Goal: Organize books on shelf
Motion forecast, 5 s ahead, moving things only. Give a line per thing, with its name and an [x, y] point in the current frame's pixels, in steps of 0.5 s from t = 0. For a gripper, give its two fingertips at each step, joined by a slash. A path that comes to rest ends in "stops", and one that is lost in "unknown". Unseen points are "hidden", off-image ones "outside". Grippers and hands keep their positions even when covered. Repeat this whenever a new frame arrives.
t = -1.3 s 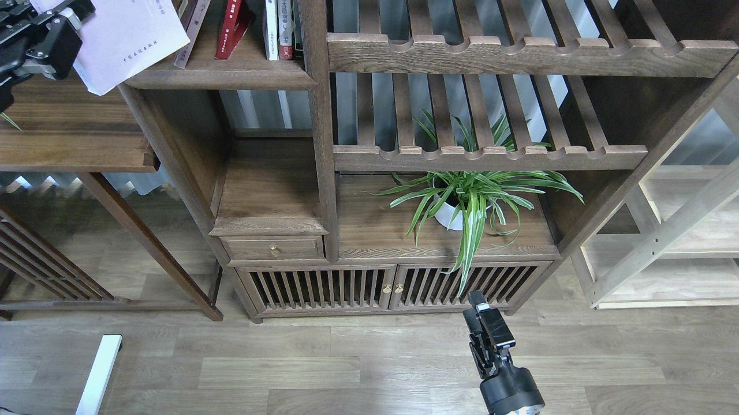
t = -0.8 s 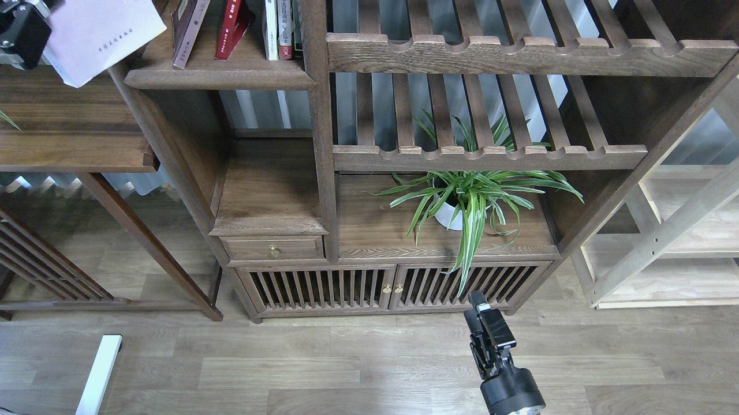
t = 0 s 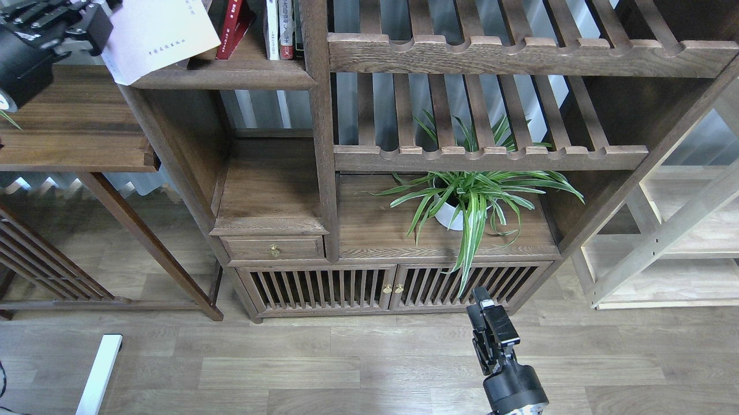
white paperback book: [157, 30] [183, 24] [185, 22] [156, 25] [139, 24] [130, 25] [132, 25] [142, 24] [152, 22] [162, 18] [172, 15]
robot's right gripper: [492, 297]/[458, 305] [492, 297]/[458, 304] [493, 297]/[459, 305] [490, 293]/[456, 300] [490, 293]/[456, 301] [491, 295]/[457, 303] [490, 294]/[457, 302] [489, 294]/[455, 302] [488, 294]/[454, 302] [490, 297]/[457, 304] [501, 309]/[468, 315]

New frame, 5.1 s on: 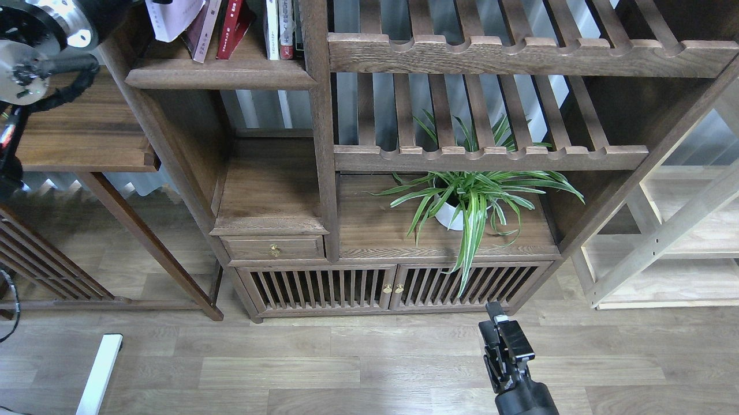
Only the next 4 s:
white paperback book: [174, 14] [182, 16] [182, 18] [175, 21] [169, 23] [171, 26] stops
robot's right gripper: [504, 313]/[470, 320] [508, 321]/[474, 326] [512, 320]/[478, 325] [512, 320]/[478, 325] [511, 321]/[473, 327] [512, 321]/[471, 328] [511, 318]/[470, 325] [507, 313]/[466, 321] [503, 296]/[458, 306]

